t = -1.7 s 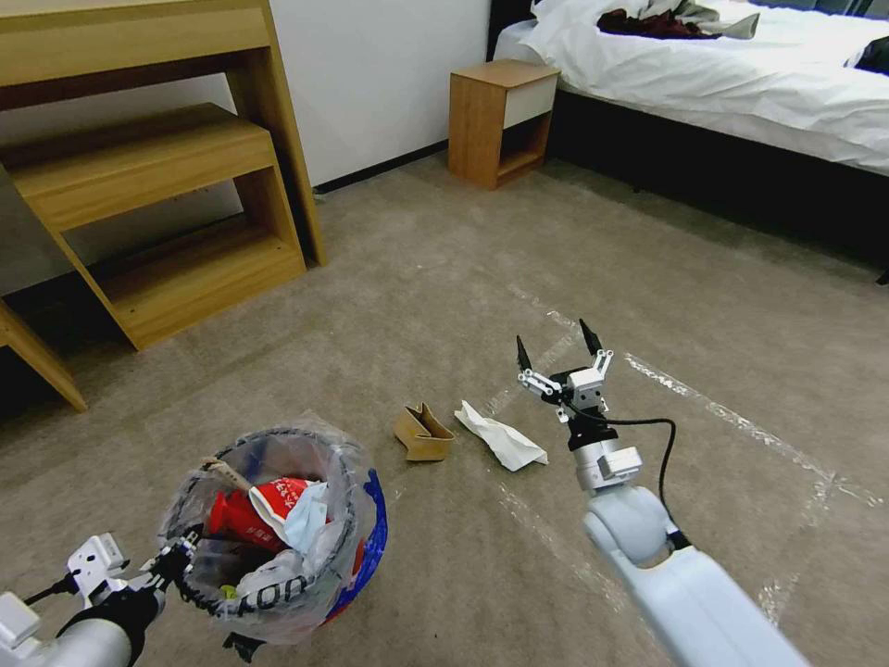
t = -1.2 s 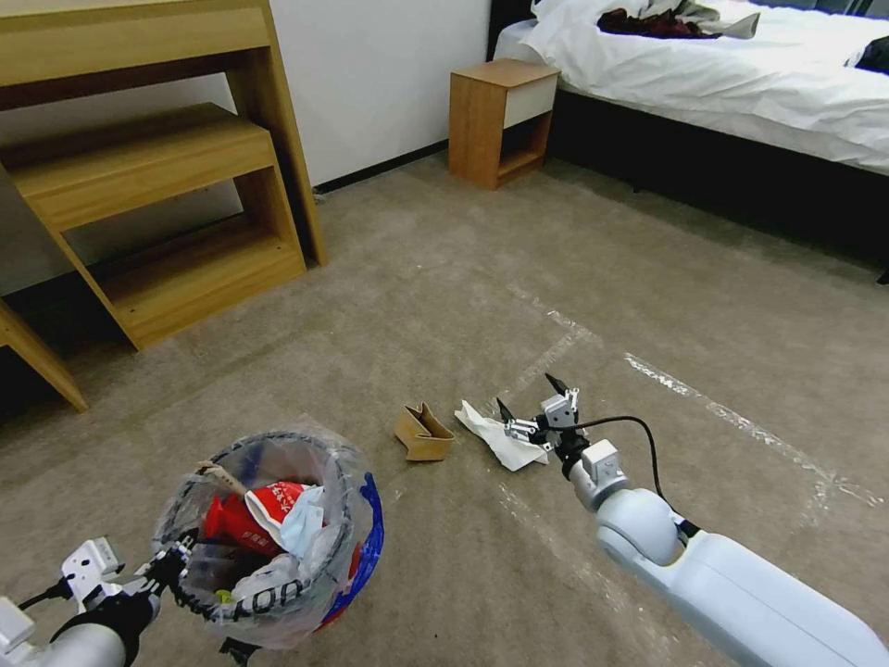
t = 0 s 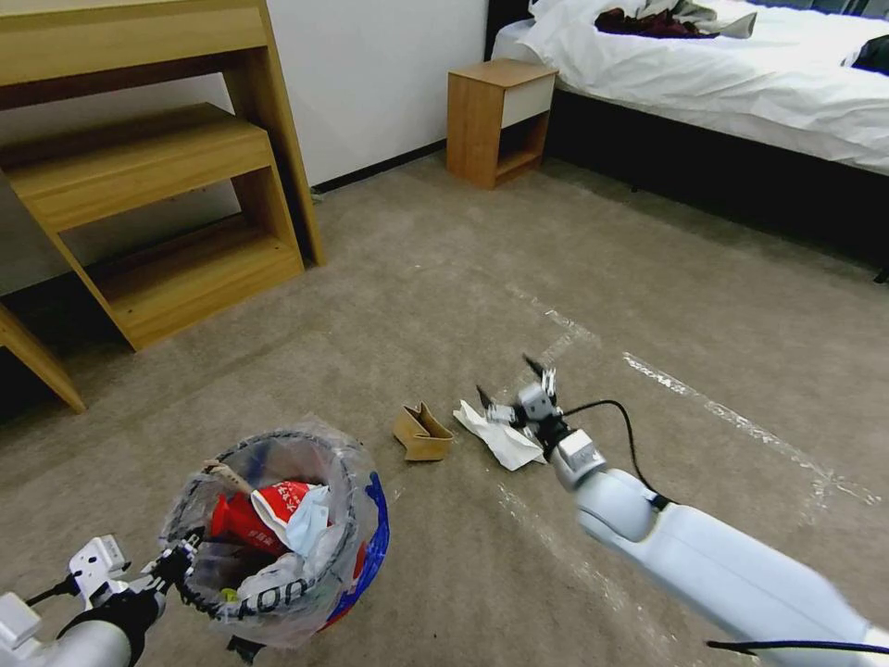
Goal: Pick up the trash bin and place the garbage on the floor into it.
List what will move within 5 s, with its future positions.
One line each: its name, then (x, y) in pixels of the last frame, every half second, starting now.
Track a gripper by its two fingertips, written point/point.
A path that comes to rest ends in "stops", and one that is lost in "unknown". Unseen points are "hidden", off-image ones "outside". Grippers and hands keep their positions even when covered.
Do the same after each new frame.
red trash bin with plastic liner: (276, 538) (272, 540) (269, 539) (265, 537) (262, 535) (270, 534) (280, 532) (291, 531) stops
white paper tissue: (503, 438) (503, 438) (503, 442) (503, 448) (503, 454) (503, 456) (503, 456) (503, 456) (502, 455) (501, 454) (502, 438)
brown paper bag: (424, 435) (424, 435) (424, 439) (424, 445) (424, 452) stops
robot's left gripper: (199, 533)/(199, 532) (194, 536)/(194, 536) (191, 536)/(191, 536) (186, 534)/(187, 534) (184, 532)/(184, 532) (206, 519)/(206, 519) (214, 525)/(214, 524) (219, 521)/(219, 521) stops
robot's right gripper: (524, 357)/(478, 386) (527, 337)/(472, 355) (516, 327)/(459, 344) (510, 324)/(454, 340) (527, 322)/(474, 340) (520, 373)/(488, 407) (511, 427)/(488, 465) (497, 424)/(471, 458) (494, 424)/(469, 458) (497, 436)/(479, 459) (490, 439)/(480, 452)

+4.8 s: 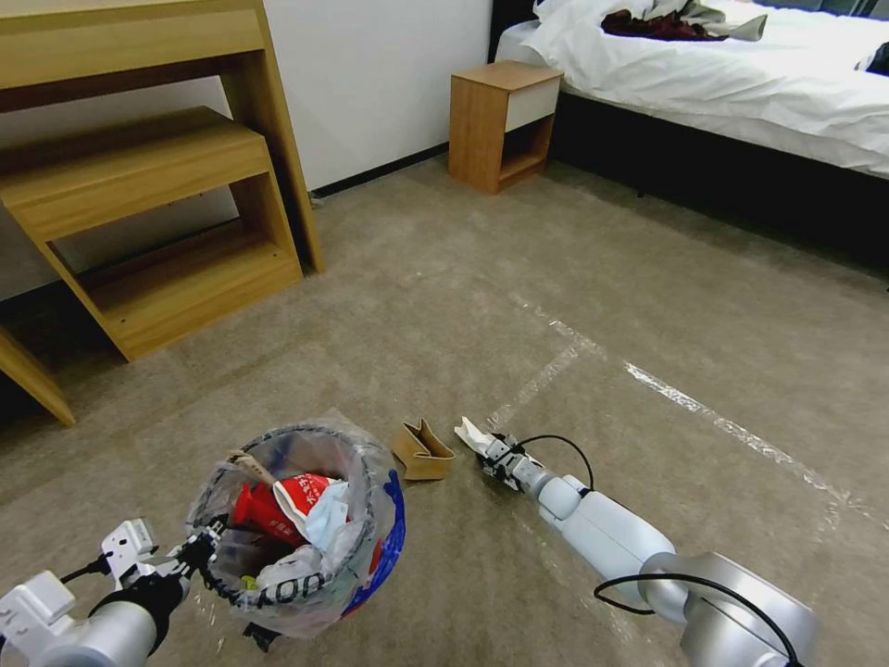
red trash bin with plastic liner: (296, 529) (297, 528) (299, 526) (300, 524) (304, 523) (306, 521) (310, 525) (315, 531) (317, 534) (314, 530) (310, 528)
white paper tissue: (500, 453) (506, 415) (511, 378) (517, 340) (481, 236) (351, 265) (313, 316) (303, 365) (295, 404) (299, 411) (295, 428)
robot's left gripper: (223, 520)/(223, 520) (221, 516)/(221, 516) (222, 518)/(222, 518) (226, 514)/(226, 514) (231, 515)/(232, 515) (234, 514)/(234, 513) (237, 515)/(238, 515) (244, 519)/(244, 519) (247, 520)/(247, 520) (245, 515)/(245, 514) (242, 513)/(242, 512)
robot's right gripper: (495, 434)/(479, 455) (485, 441)/(482, 444) (490, 427)/(490, 427) (509, 327)/(509, 327) (502, 205)/(502, 205) (351, 247)/(350, 247) (230, 377)/(229, 378) (255, 391)/(255, 391) (283, 378)/(283, 378) (290, 384)/(290, 384) (285, 410)/(285, 410)

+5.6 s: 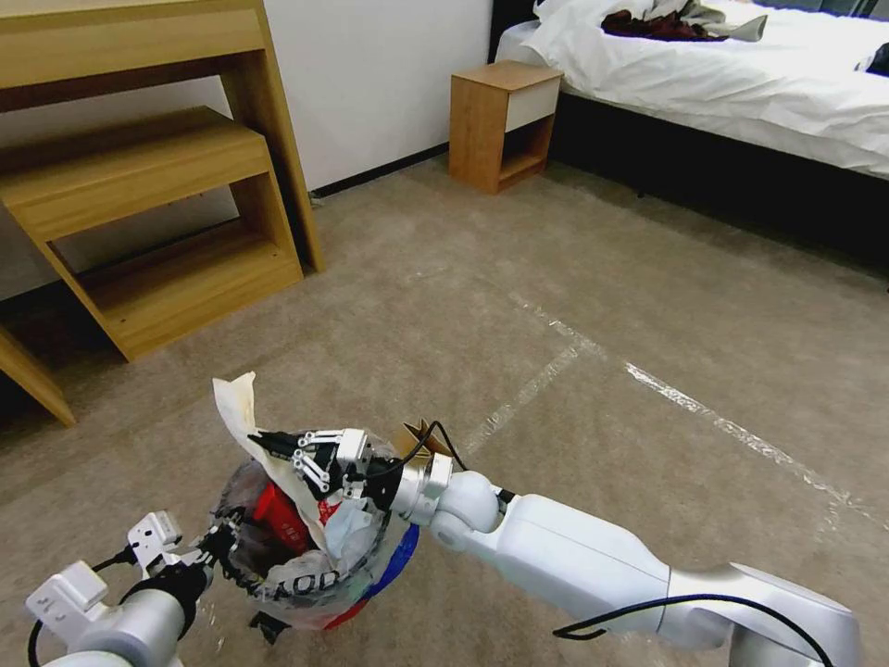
red trash bin with plastic liner: (313, 531) (314, 541) (315, 538) (314, 523) (305, 517) (294, 518) (275, 524) (257, 529) (250, 532) (267, 528) (267, 532)
white paper tissue: (271, 461) (282, 482) (284, 466) (284, 450) (289, 465) (275, 465) (257, 471) (238, 476) (229, 477) (251, 473) (251, 477)
robot's left gripper: (241, 511)/(241, 511) (243, 512)/(243, 512) (242, 509)/(242, 509) (244, 504)/(244, 504) (232, 499)/(232, 499) (218, 505)/(218, 505) (200, 516)/(200, 516) (177, 520)/(177, 520) (164, 525)/(164, 524) (187, 518)/(188, 518) (184, 521)/(184, 521)
robot's right gripper: (257, 437)/(257, 437) (264, 459)/(264, 459) (269, 452)/(269, 452) (272, 381)/(257, 409) (292, 353)/(256, 415) (309, 278)/(264, 342) (433, 112)/(370, 148) (531, 186)/(474, 200) (509, 256)/(463, 271) (445, 352)/(414, 385) (425, 410)/(391, 442)

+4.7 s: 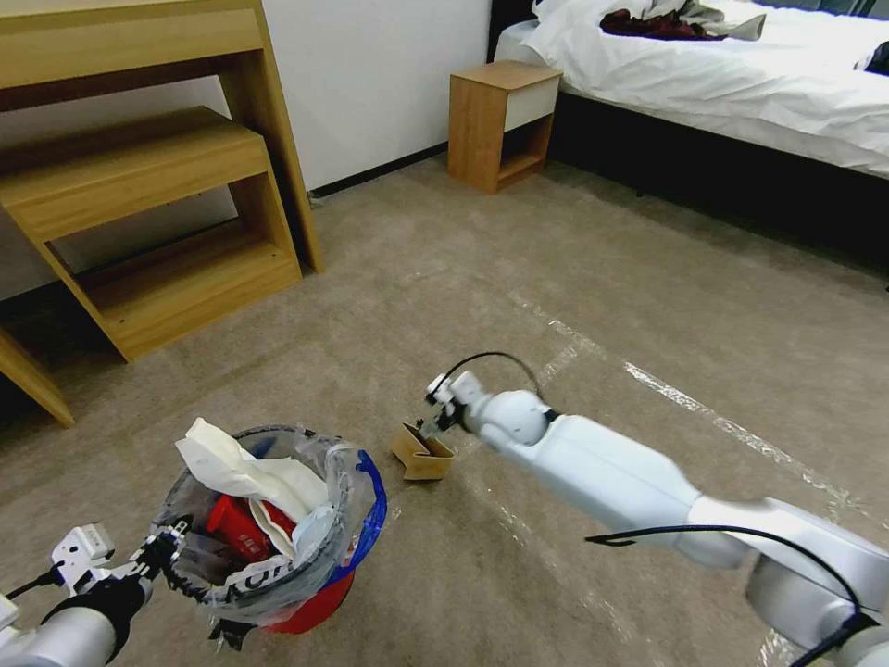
red trash bin with plastic liner: (268, 529) (267, 534) (275, 535) (276, 536) (285, 539) (287, 540) (289, 540) (292, 540) (295, 537) (297, 535) (303, 531)
white paper tissue: (253, 474) (250, 479) (258, 479) (261, 482) (269, 485) (272, 486) (274, 486) (277, 486) (279, 483) (281, 481) (286, 478)
brown paper bag: (424, 453) (424, 453) (424, 453) (424, 453) (424, 453) (426, 455) (428, 458) (430, 454) (436, 429) (414, 314) (407, 202)
robot's left gripper: (188, 520)/(189, 520) (187, 522)/(188, 522) (193, 524)/(194, 523) (197, 524)/(197, 524) (204, 526)/(205, 526) (208, 528)/(208, 528) (209, 527)/(209, 527) (211, 525)/(212, 524) (212, 522)/(212, 522) (213, 520)/(213, 520) (220, 516)/(221, 516)
robot's right gripper: (446, 392)/(413, 425) (429, 406)/(395, 437) (440, 418)/(406, 445) (428, 418)/(393, 444) (433, 419)/(400, 445) (440, 428)/(406, 452) (452, 438)/(420, 458) (434, 438)/(418, 447) (426, 433)/(426, 433) (412, 306)/(412, 306) (410, 180)/(410, 181)

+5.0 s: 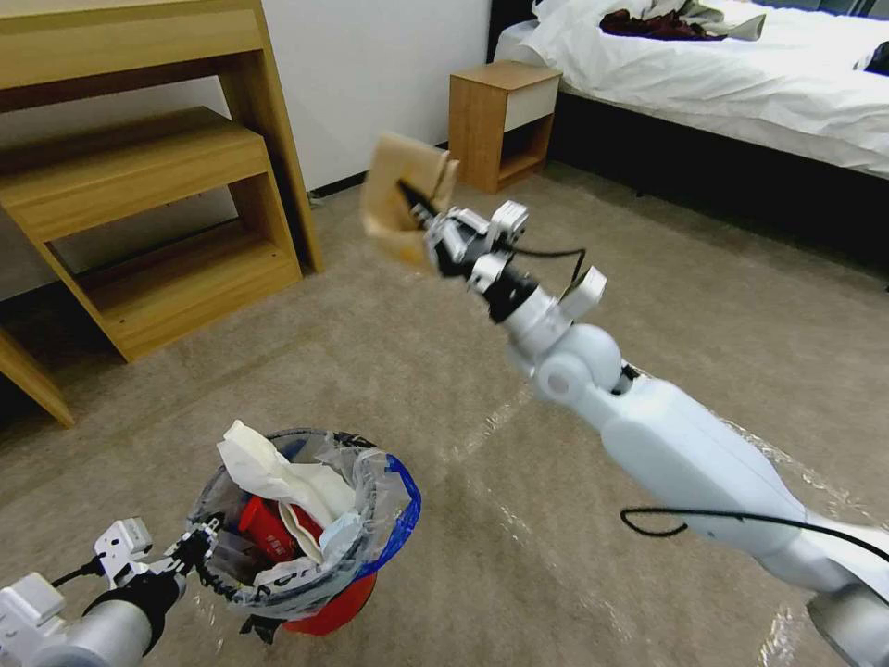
red trash bin with plastic liner: (303, 531) (306, 529) (303, 532) (301, 534) (296, 542) (297, 558) (298, 556) (300, 545) (301, 533) stops
white paper tissue: (286, 478) (289, 477) (288, 480) (288, 483) (289, 489) (294, 497) (296, 499) (295, 491) (293, 481) (290, 477) (284, 479)
brown paper bag: (407, 202) (294, 371) (292, 424) (289, 477) (292, 489) (274, 516) (273, 509) (271, 495) (269, 481) (304, 521) (308, 532)
robot's right gripper: (410, 180)/(410, 181) (289, 361)/(289, 361) (268, 449)/(268, 449) (277, 472)/(277, 472) (286, 475)/(286, 475) (266, 509)/(266, 509) (268, 503)/(268, 503) (263, 481)/(263, 482) (264, 449)/(255, 492) (273, 424)/(256, 498) (274, 414)/(255, 488)

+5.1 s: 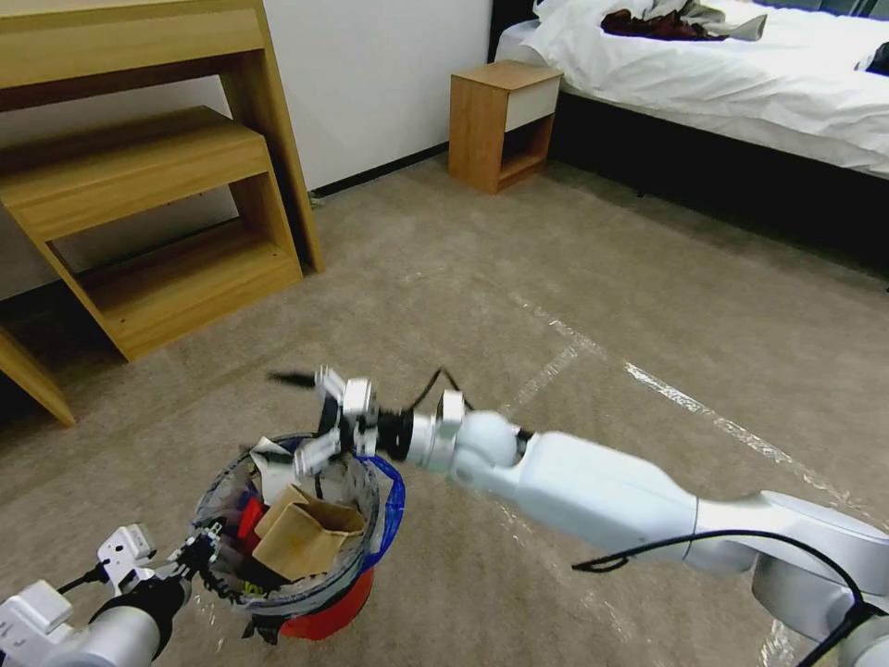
red trash bin with plastic liner: (296, 535) (294, 534) (292, 533) (290, 535) (290, 551) (291, 560) (293, 561) (291, 558) (288, 552) (285, 547) (286, 545)
white paper tissue: (283, 479) (281, 478) (279, 476) (278, 478) (279, 490) (280, 500) (282, 501) (279, 497) (274, 491) (271, 485) (272, 484)
brown paper bag: (307, 532) (305, 532) (304, 531) (303, 533) (302, 545) (303, 556) (304, 557) (302, 554) (299, 548) (298, 541) (299, 539)
robot's left gripper: (223, 521)/(223, 520) (214, 527)/(214, 526) (213, 522)/(213, 522) (217, 520)/(217, 520) (217, 534)/(217, 533) (218, 546)/(218, 546) (218, 548)/(218, 547) (216, 543)/(216, 543) (215, 540)/(215, 540) (211, 532)/(211, 532) (211, 531)/(211, 531)
robot's right gripper: (272, 390)/(250, 463) (363, 111)/(308, 155) (571, 126)/(506, 125) (735, 225)/(661, 220) (806, 311)/(715, 308) (803, 352)/(709, 346) (788, 359)/(695, 353) (787, 371)/(694, 364) (771, 365)/(681, 359) (758, 361)/(671, 356) (757, 361)/(670, 356)

